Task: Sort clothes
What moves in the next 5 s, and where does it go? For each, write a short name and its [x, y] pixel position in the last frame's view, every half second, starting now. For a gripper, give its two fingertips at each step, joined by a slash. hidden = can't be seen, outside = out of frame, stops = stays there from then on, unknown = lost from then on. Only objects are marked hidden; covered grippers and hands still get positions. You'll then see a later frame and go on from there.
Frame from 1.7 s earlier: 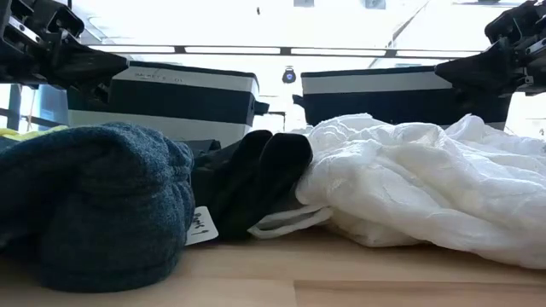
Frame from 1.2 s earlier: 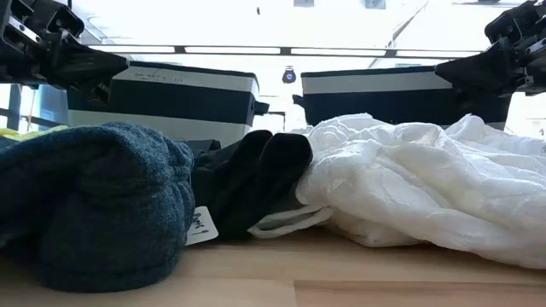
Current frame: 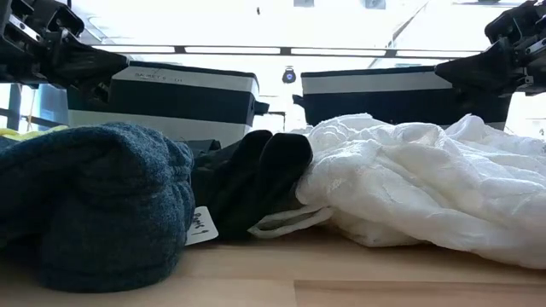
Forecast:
gray garment: hidden hidden hidden hidden hidden hidden hidden [486, 75] [377, 17] [399, 15] hidden
white garment: [428, 188] [428, 188] [428, 188] [428, 188] [428, 188] [428, 188] [419, 189] stops
plain black garment: [237, 188] [237, 188] [237, 188] [237, 188] [237, 188] [237, 188] [226, 186] stops
robot's left gripper: [128, 60]/[128, 60] [129, 61]/[129, 61] [130, 54]/[129, 54] [130, 47]/[130, 47] stops
robot's right gripper: [442, 72]/[442, 72] outside outside outside outside outside [543, 202]/outside [484, 61]/[484, 62] outside outside [393, 86]/[397, 87]

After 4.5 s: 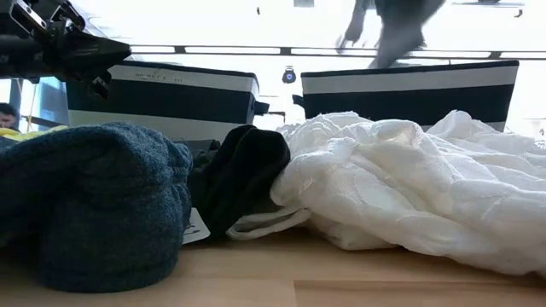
robot's left gripper: [131, 47]/[131, 47] [131, 47]/[131, 47] [131, 47]/[131, 47] [135, 29]/[135, 29] [134, 6]/[134, 6] outside outside outside outside outside outside
robot's right gripper: outside [393, 86]/[397, 87] [386, 68]/[403, 73] outside/[396, 3] outside outside outside outside outside outside outside

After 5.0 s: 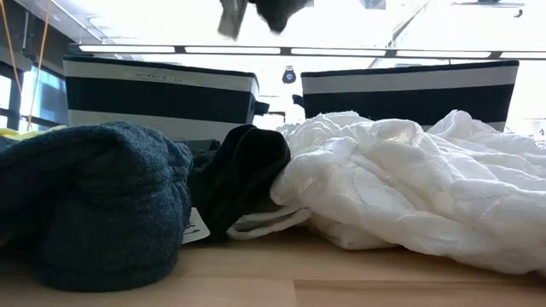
dark gray garment with tag: [266, 4] hidden [172, 67] hidden hidden hidden hidden hidden hidden hidden hidden
yellow garment: [27, 145] [27, 145] [27, 145] [27, 145] [27, 145] [27, 145] [27, 145] [27, 145] hidden [78, 67] [181, 54]
robot's left gripper: outside outside [185, 77]/[188, 77] [170, 69]/[184, 66] [192, 4]/outside outside [61, 22]/[76, 14] [26, 119]/[67, 123] [12, 192]/[30, 194] [72, 71]/[73, 71] outside

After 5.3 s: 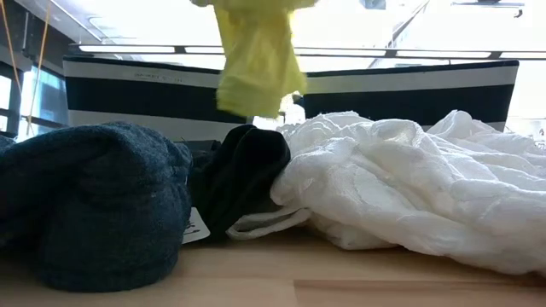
yellow garment: [258, 44] [304, 49] [284, 41] [321, 30] hidden hidden hidden hidden hidden hidden hidden
dark blue garment: [92, 206] [92, 206] [92, 206] [92, 206] [92, 206] [92, 206] [92, 206] [92, 206] [92, 206] [90, 205] [81, 203]
robot's left gripper: outside outside outside outside outside outside outside outside outside [181, 4]/outside [101, 83]/[90, 56]
robot's right gripper: outside outside outside outside outside [402, 128]/[406, 129] [403, 132]/[420, 133] [376, 49]/[390, 57] outside outside outside

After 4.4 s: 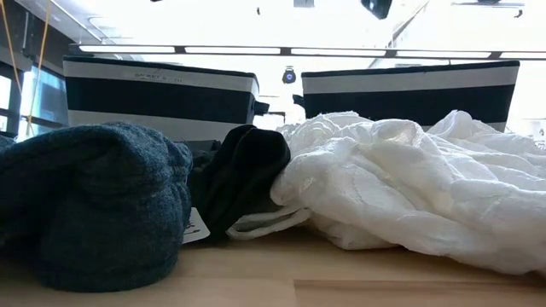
dark blue garment: [92, 206] [83, 203] [74, 201] [112, 152] [182, 72] [232, 15] hidden hidden hidden hidden hidden
robot's left gripper: outside [95, 62]/[91, 41] [111, 165]/[69, 149] [89, 237]/[48, 245] [159, 42]/[159, 42] outside [203, 30]/[203, 30] [171, 125]/[172, 125] [174, 97]/[186, 94] [179, 7]/outside [71, 23]/[71, 18]
robot's right gripper: outside outside outside outside/[330, 0] outside outside outside outside outside outside outside

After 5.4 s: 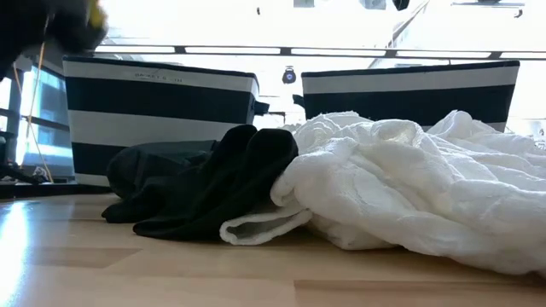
black garment with gray band: hidden hidden hidden [204, 20] [223, 13] hidden hidden hidden hidden hidden hidden
white garment: [416, 189] [416, 189] [416, 189] [416, 189] [416, 189] [416, 189] [416, 189] [416, 189] [416, 191] [423, 190] [441, 135]
plain black garment: [215, 186] [215, 186] [215, 186] [215, 186] [215, 186] [215, 186] [215, 186] [215, 186] [215, 186] [219, 187] [232, 191]
robot's left gripper: outside outside outside outside [216, 46]/[216, 46] [181, 152]/[182, 153] [181, 137]/[188, 137] [197, 45]/[208, 34] [215, 26]/[224, 11] [219, 22]/[228, 6] [228, 11]/outside
robot's right gripper: outside outside outside outside outside outside outside outside [455, 168]/[417, 176] [463, 240]/[457, 238] [480, 23]/[479, 24]

